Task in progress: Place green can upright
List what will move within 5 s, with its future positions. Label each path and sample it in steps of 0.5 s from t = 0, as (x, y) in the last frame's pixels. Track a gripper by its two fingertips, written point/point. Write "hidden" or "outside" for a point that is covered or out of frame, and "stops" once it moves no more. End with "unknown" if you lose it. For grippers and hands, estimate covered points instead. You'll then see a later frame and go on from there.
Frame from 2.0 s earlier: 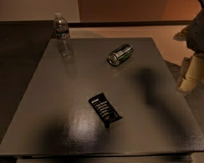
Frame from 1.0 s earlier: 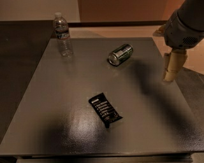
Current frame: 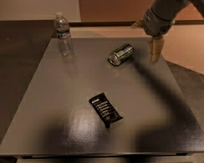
green can: (121, 55) (121, 55) (121, 55) (121, 55) (121, 55) (121, 55) (120, 55) (121, 54) (122, 52) (122, 49) (123, 46)
robot gripper: (131, 27)/(153, 64) (123, 30)/(147, 62) (118, 34)/(142, 63) (116, 38)/(141, 65) (115, 40)/(141, 66) (114, 42)/(138, 65) (116, 49)/(130, 60) (117, 46)/(131, 59) (118, 43)/(131, 56) (117, 40)/(131, 53) (117, 37)/(130, 50)

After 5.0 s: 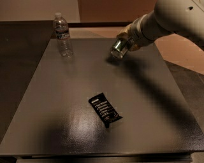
green can: (123, 46) (122, 42) (122, 38) (121, 36) (121, 35) (121, 34) (123, 35) (124, 38) (125, 40) (124, 45) (124, 48)
robot gripper: (117, 37)/(130, 50) (116, 34)/(129, 46) (116, 30)/(129, 43) (115, 28)/(127, 39) (114, 28)/(126, 37) (114, 28)/(126, 34) (115, 32)/(127, 32) (116, 36)/(129, 33) (116, 41)/(131, 34) (116, 45)/(130, 39) (117, 47)/(130, 43)

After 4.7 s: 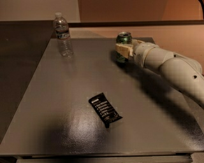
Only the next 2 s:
green can: (123, 47) (124, 49) (124, 50) (122, 50) (121, 51)
robot gripper: (116, 47)/(129, 41) (117, 48)/(131, 43) (115, 49)/(134, 43) (111, 50)/(139, 43) (107, 51)/(144, 42)

